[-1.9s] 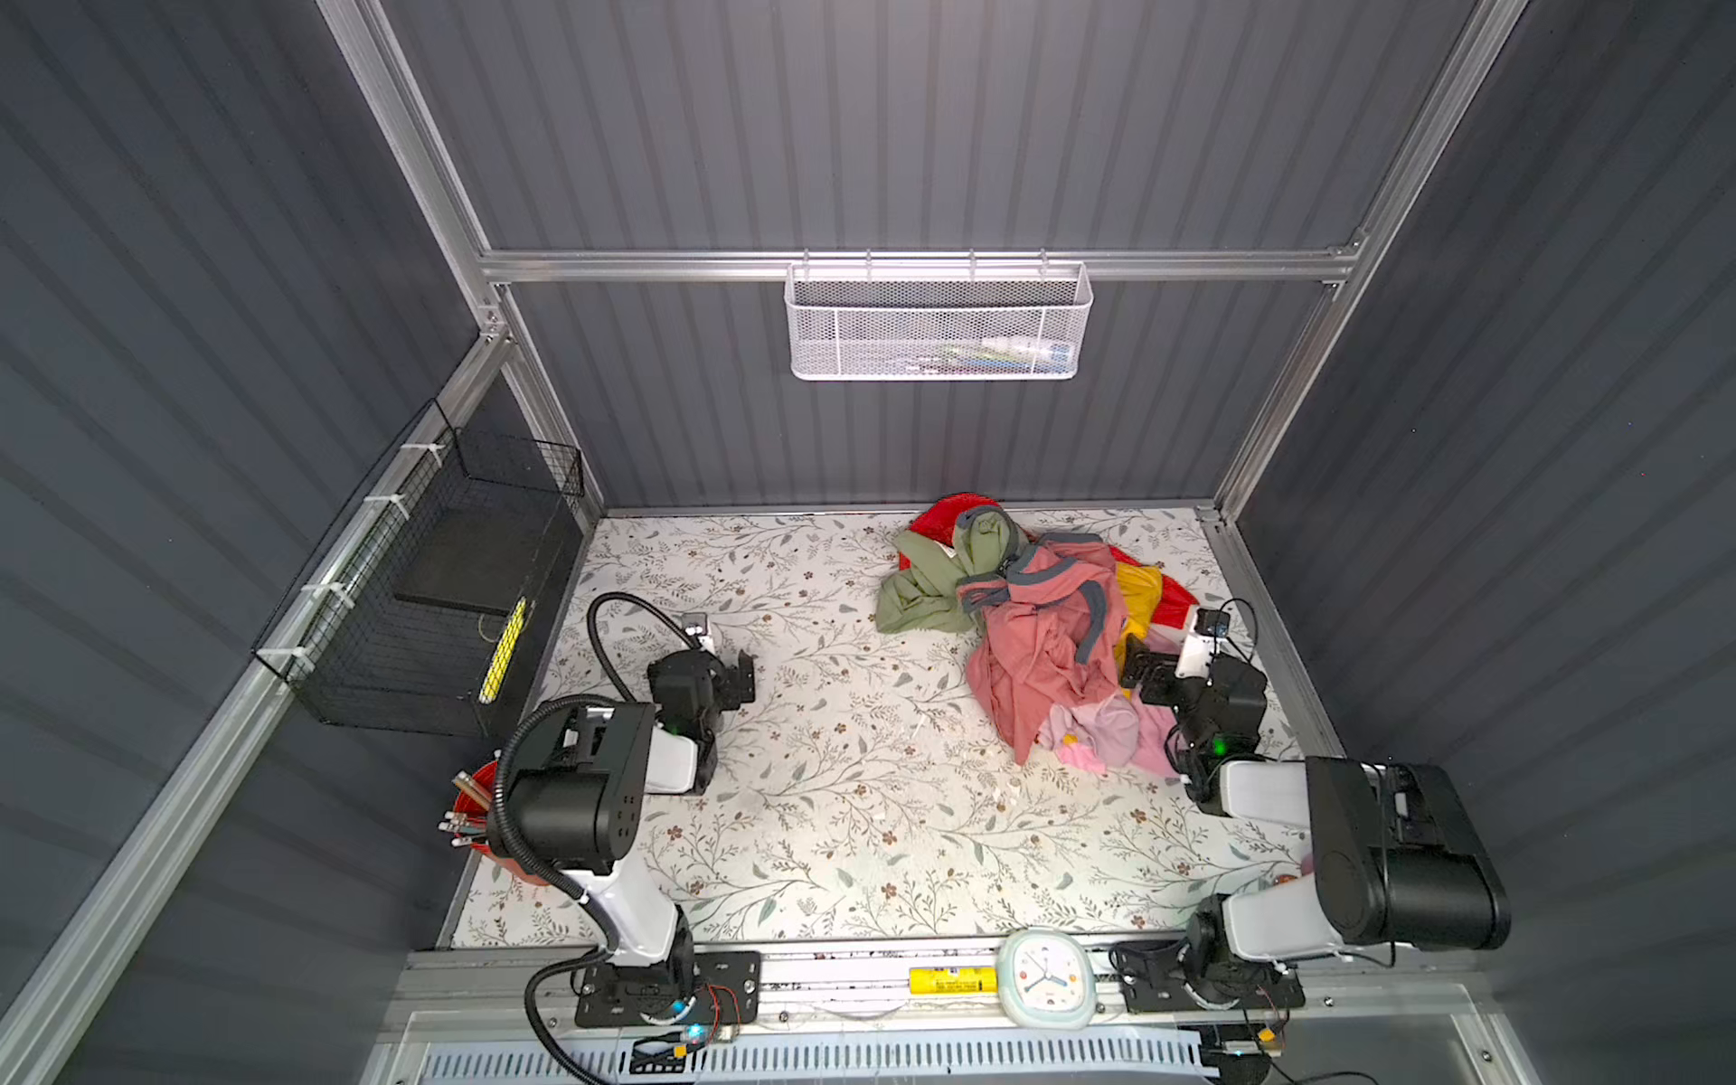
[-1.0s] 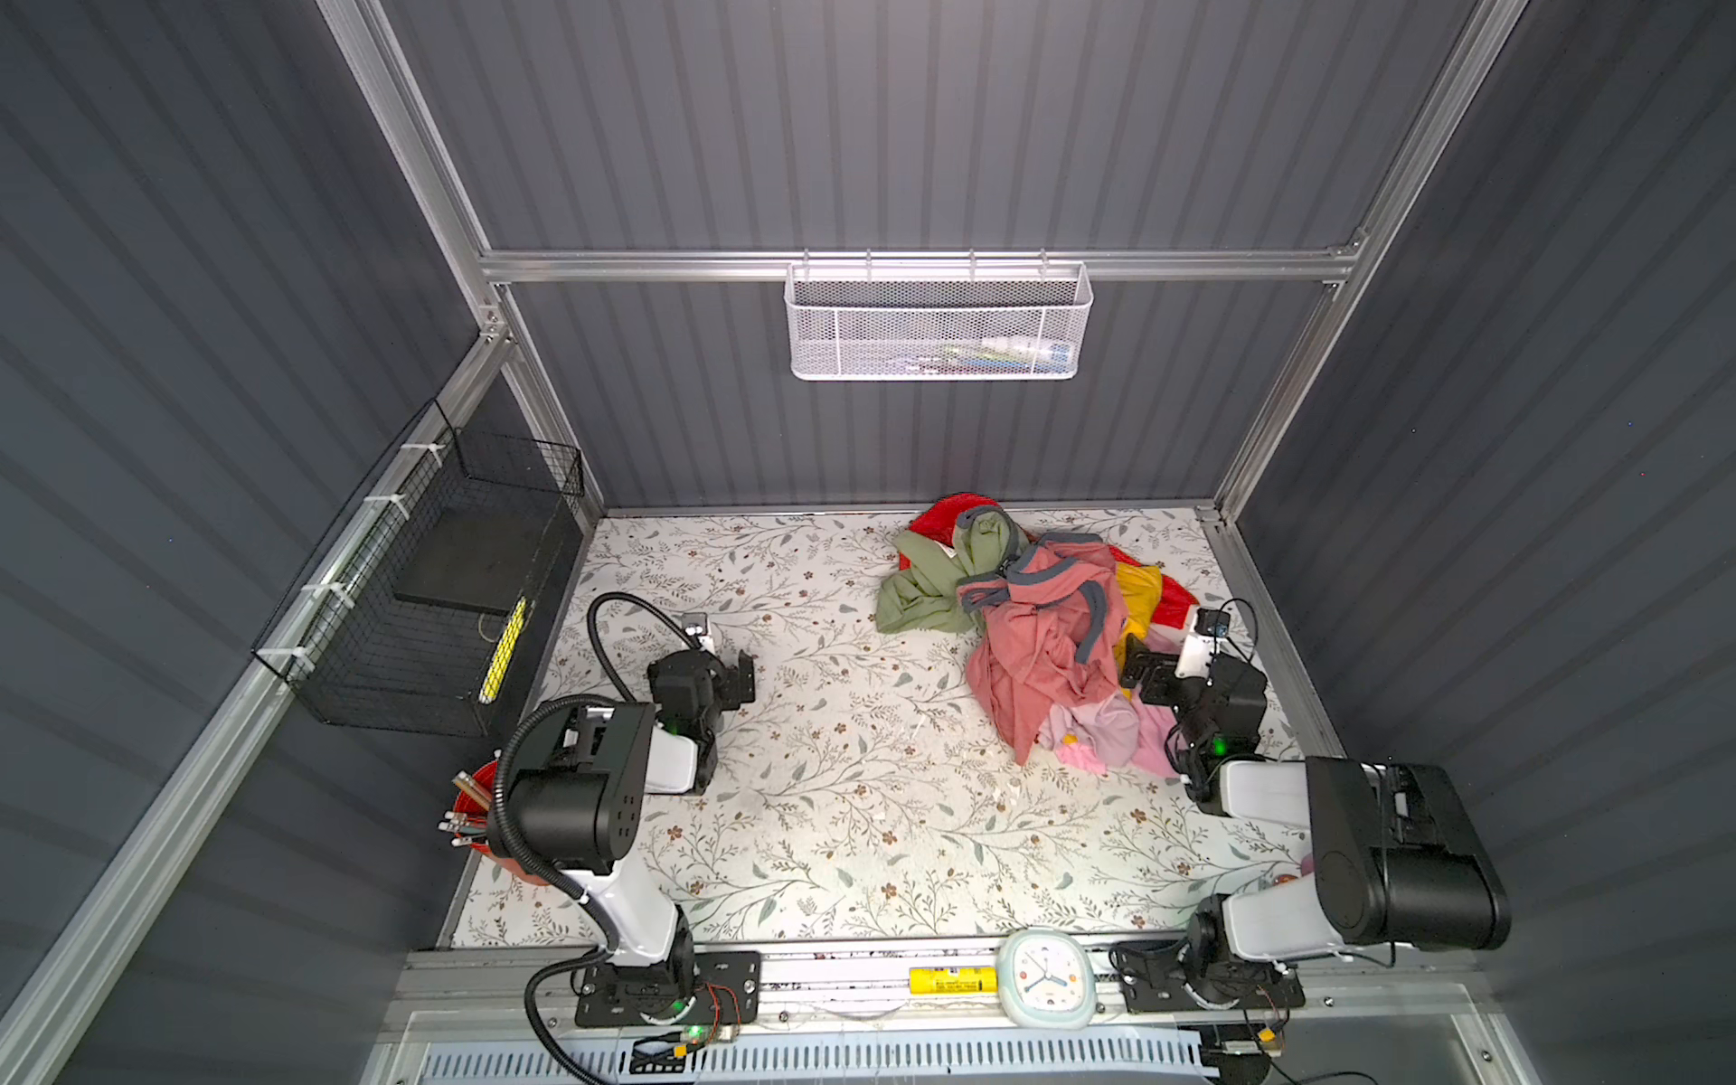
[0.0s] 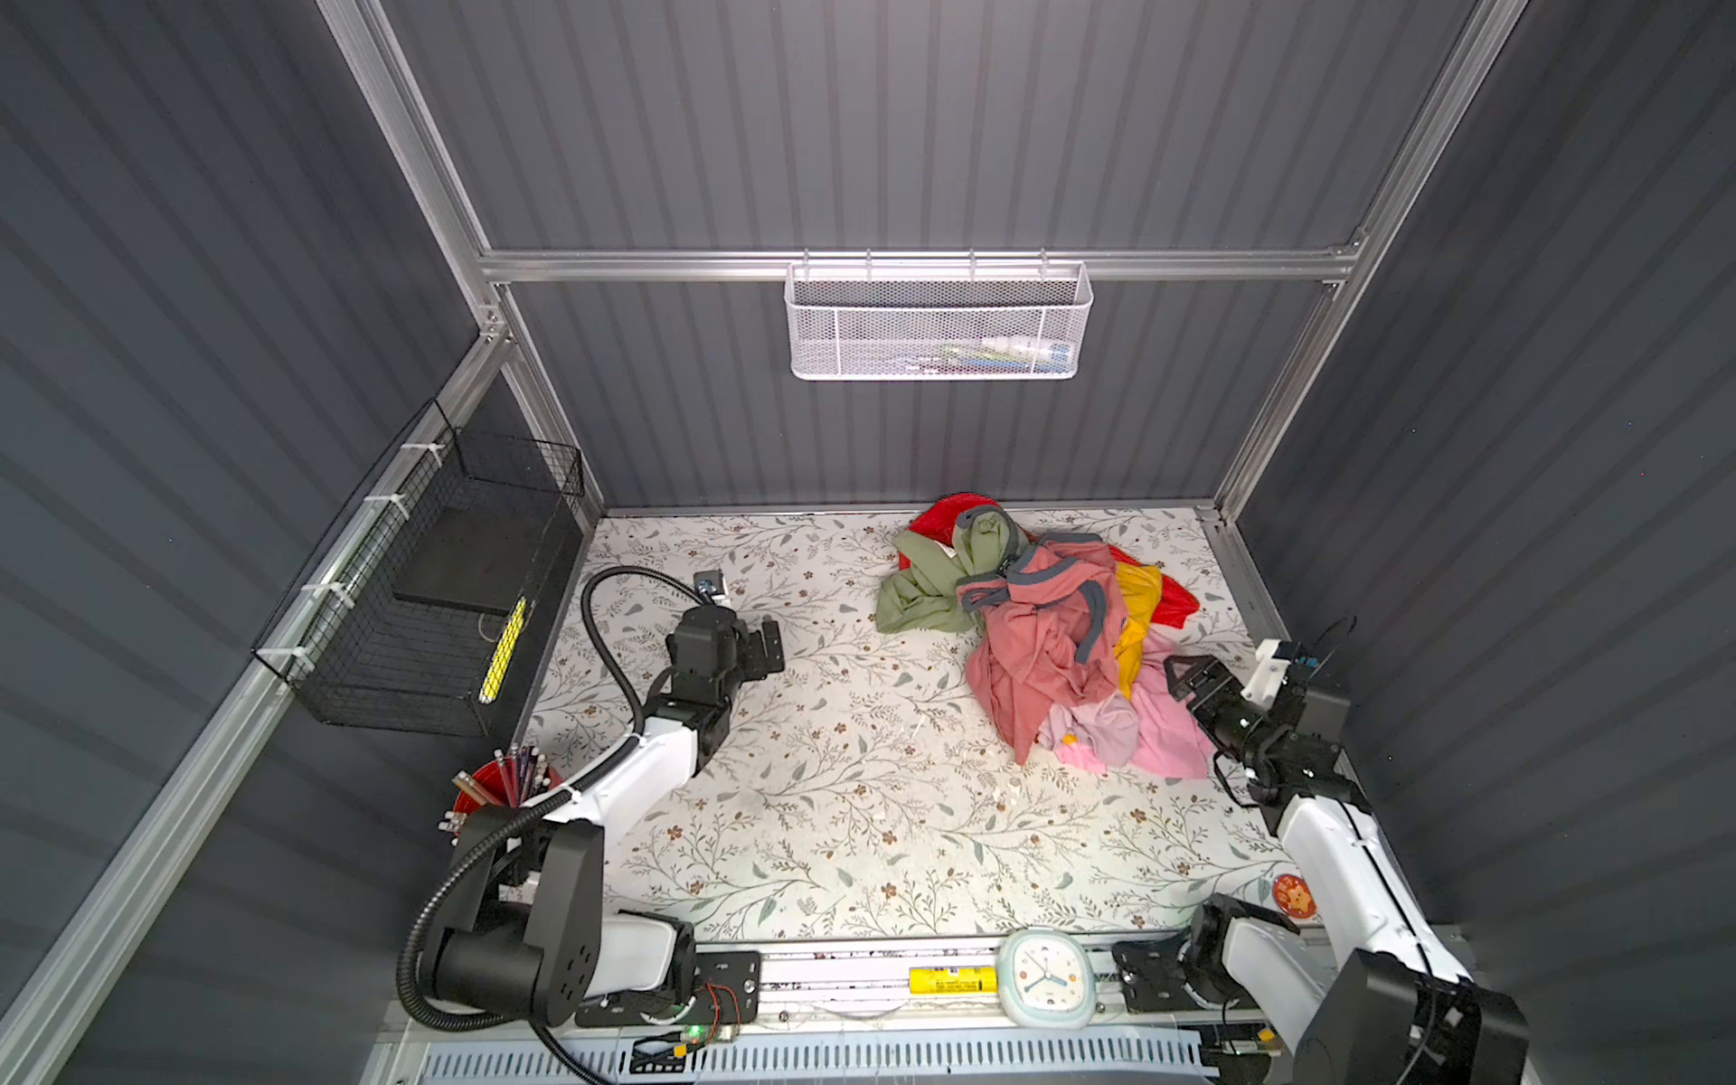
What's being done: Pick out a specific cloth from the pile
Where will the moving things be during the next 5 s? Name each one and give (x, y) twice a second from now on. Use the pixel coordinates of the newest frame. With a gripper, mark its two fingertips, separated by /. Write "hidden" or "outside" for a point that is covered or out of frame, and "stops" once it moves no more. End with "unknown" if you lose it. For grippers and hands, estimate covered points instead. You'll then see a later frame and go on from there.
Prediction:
robot's left gripper: (700, 631)/(766, 623) (700, 646)/(766, 639) (698, 653)/(764, 643) (698, 655)/(765, 646) (700, 658)/(766, 648) (709, 666)/(774, 657) (726, 666)/(791, 662) (795, 634)/(858, 645) (995, 571)/(1044, 607) (1096, 574)/(1141, 611) (1144, 574)/(1149, 578)
robot's right gripper: (1175, 659)/(1207, 695) (1160, 683)/(1177, 711) (1146, 650)/(1160, 670) (1125, 645)/(1136, 658) (1139, 632)/(1139, 632) (1163, 600)/(1163, 600) (1183, 530)/(1183, 530) (1171, 481)/(1171, 481) (1120, 502)/(1120, 502) (1120, 505)/(1120, 505) (1140, 514)/(1142, 515)

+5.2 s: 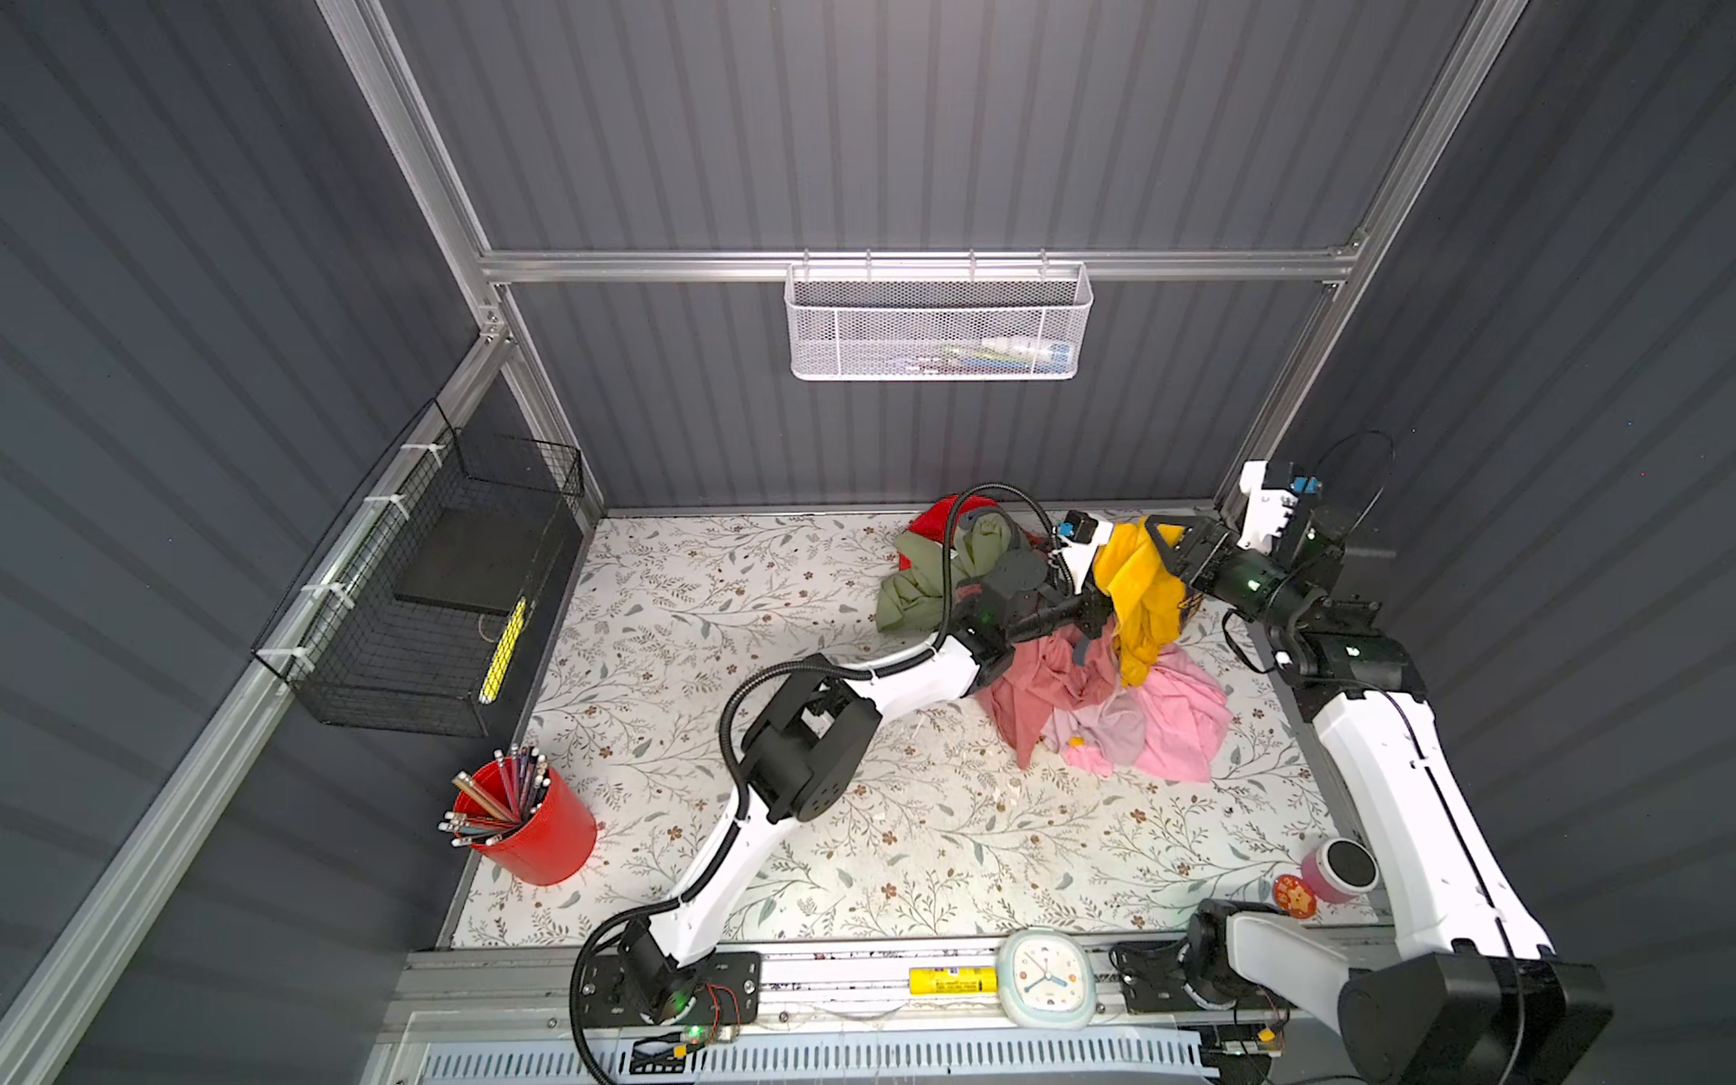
yellow printed T-shirt: (1139, 591) (1142, 559) (1140, 544) (1140, 531) (1132, 526) (1074, 526) (999, 525) (901, 531) (776, 549) (719, 556) (716, 559)
robot's left gripper: (1143, 574)/(1143, 575) (1146, 515)/(1147, 516) (1154, 488)/(1155, 488) (1177, 413)/(1178, 414) (1182, 388)/(1183, 389) (1124, 329)/(1125, 330) (963, 297)/(964, 297) (792, 278)/(793, 278) (678, 314)/(680, 314) (645, 356)/(647, 357) (599, 319)/(600, 319)
robot's right gripper: (1152, 522)/(1170, 530) (1165, 577)/(1219, 600) (1154, 624)/(1209, 648) (1136, 645)/(1186, 668) (1134, 644)/(1182, 666) (1132, 644)/(1180, 665) (1129, 646)/(1179, 665) (1119, 645)/(1170, 661) stops

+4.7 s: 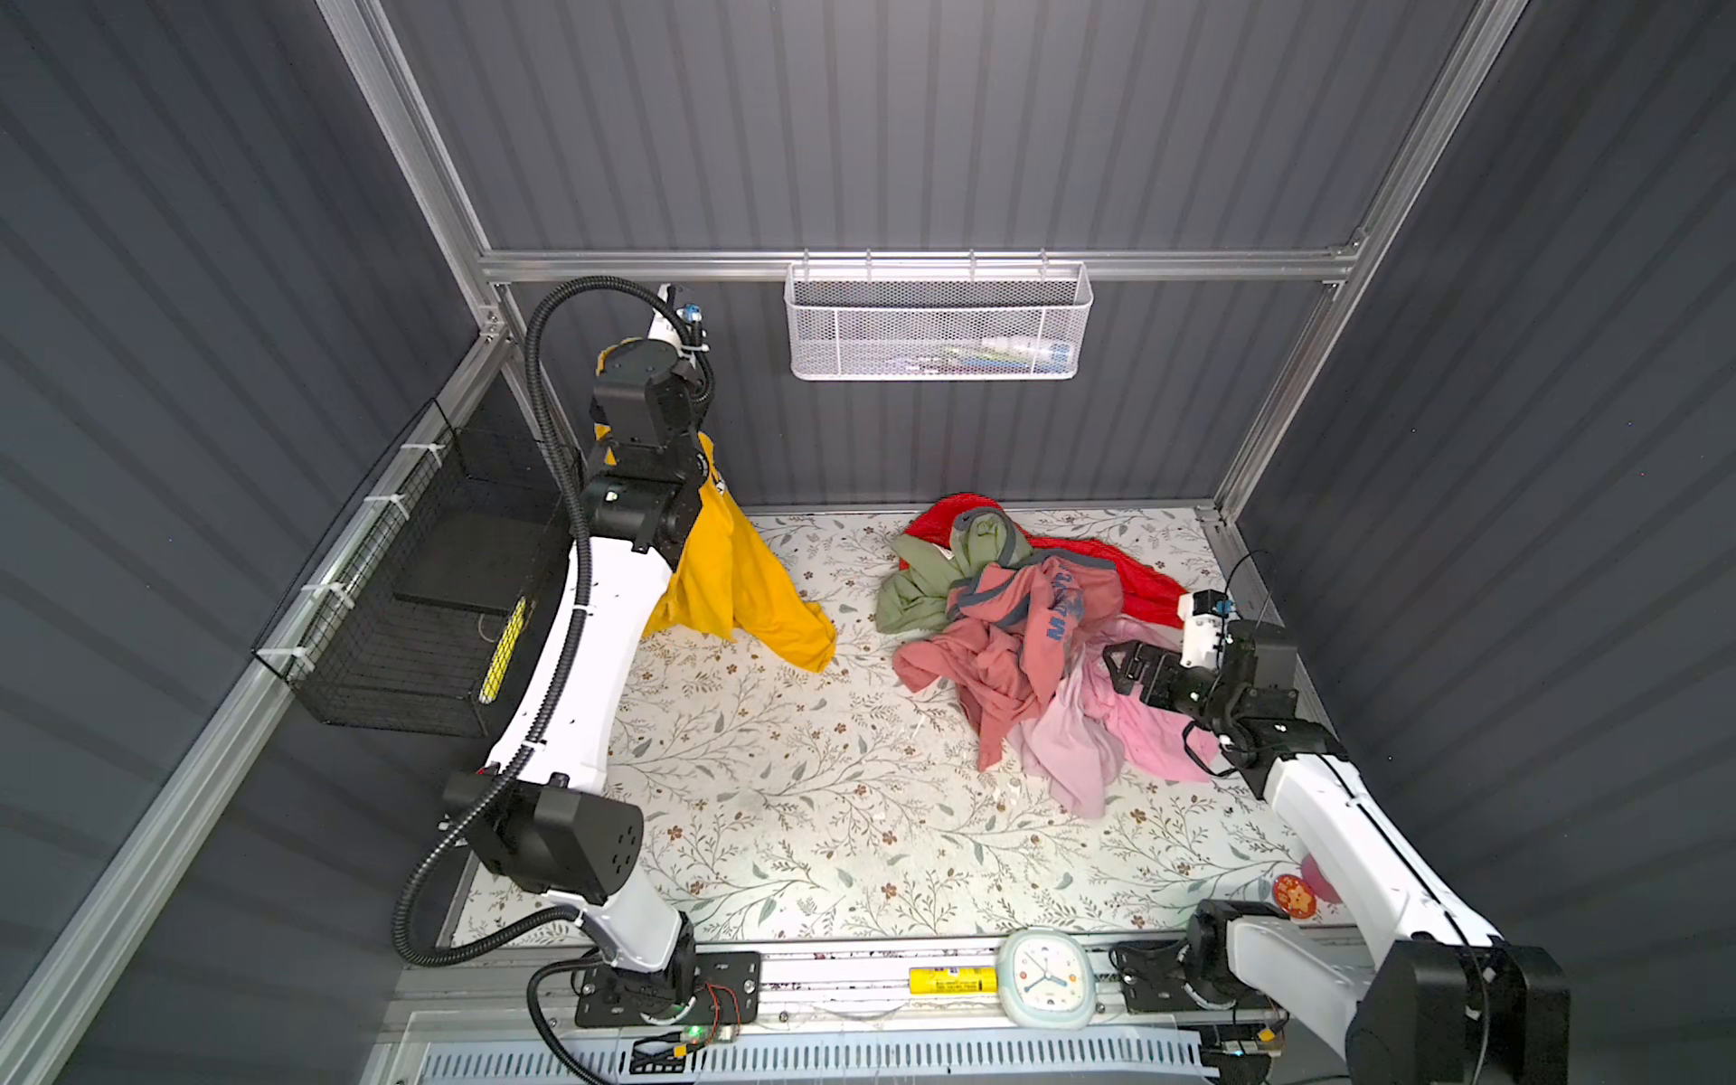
yellow printed T-shirt: (711, 556) (720, 560) (730, 564) (749, 591) (751, 609) (755, 616) (757, 619) (760, 621) stops
robot's left gripper: (634, 354)/(635, 354) (584, 311)/(585, 311) (747, 402)/(748, 402) (698, 455)/(699, 455) (652, 558)/(654, 558) (638, 609)/(689, 608) (640, 585)/(708, 587) (647, 647)/(713, 643) (671, 705)/(736, 697) (685, 658)/(754, 660) (727, 617)/(782, 641)

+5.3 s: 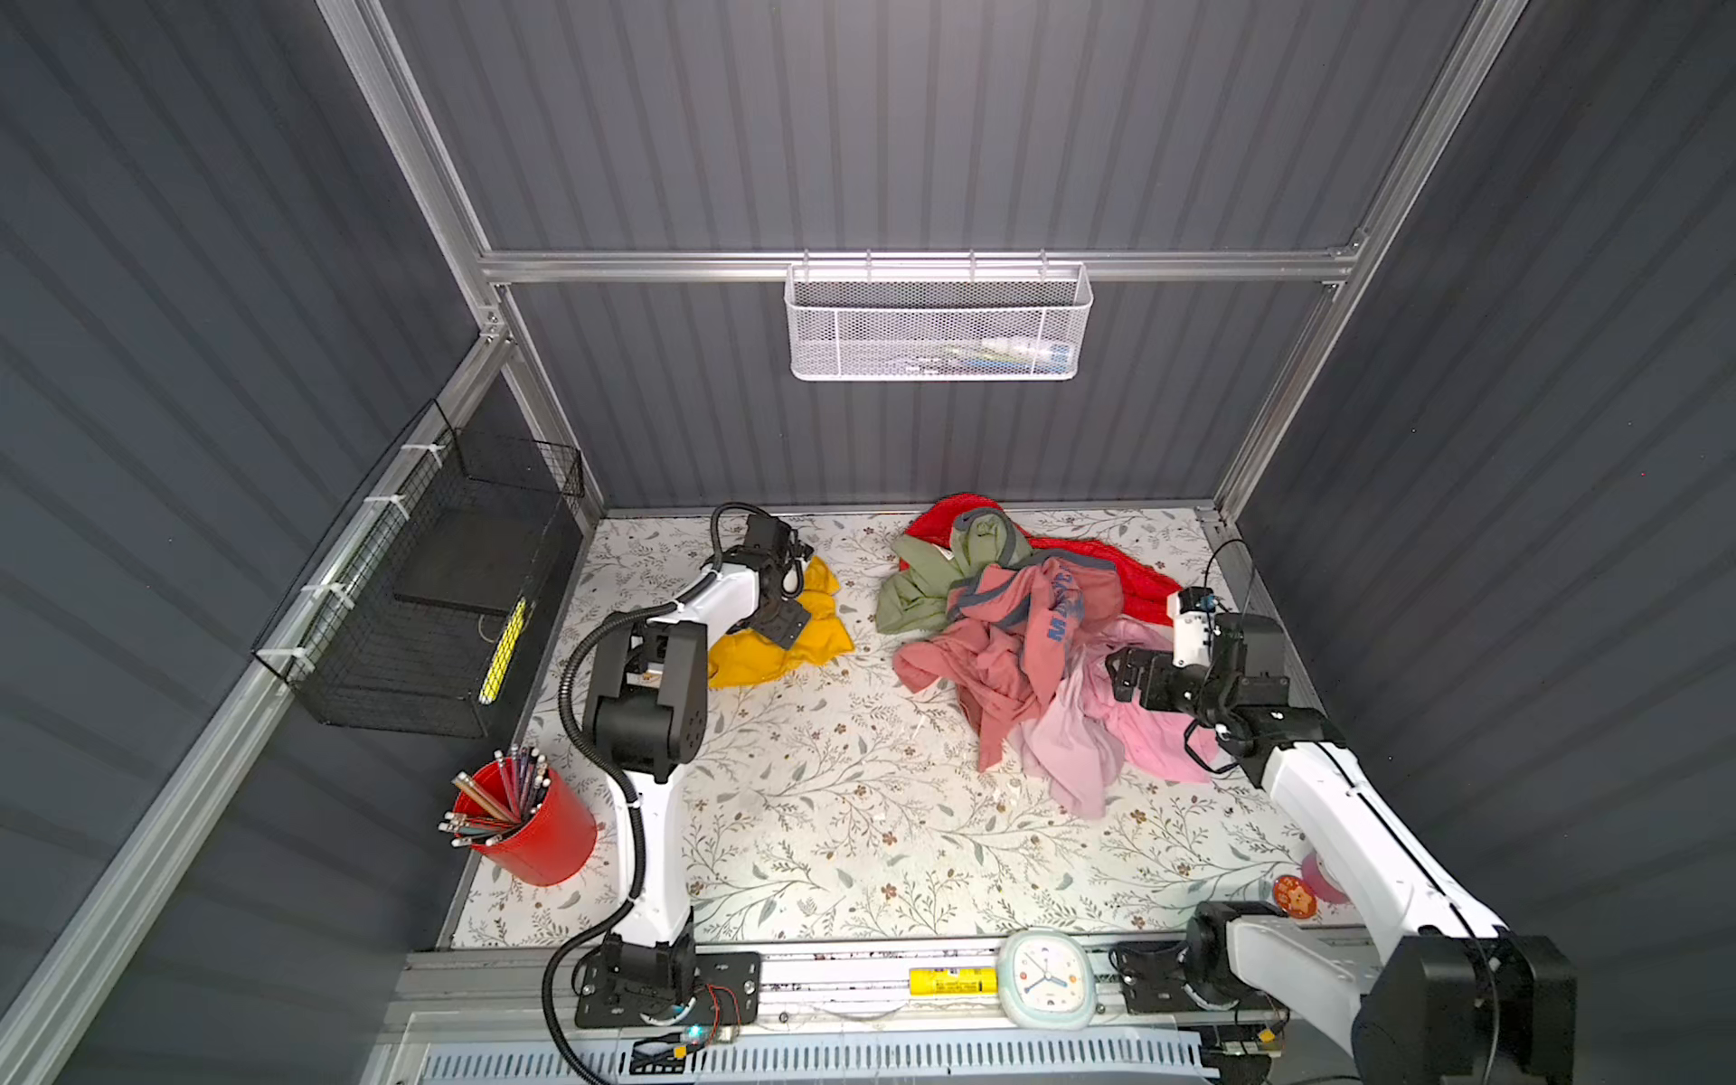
yellow printed T-shirt: (768, 627) (751, 582) (735, 537) (717, 516) (701, 584) (711, 628) (722, 623) stops
robot's left gripper: (746, 606)/(788, 633) (756, 614)/(759, 615) (732, 506)/(736, 506) (684, 463)/(688, 462) (667, 551)/(671, 550) (702, 601)/(706, 601) (687, 604)/(736, 605) (689, 552)/(758, 555) (670, 683)/(740, 681) (665, 671)/(731, 665) (668, 664)/(732, 659)

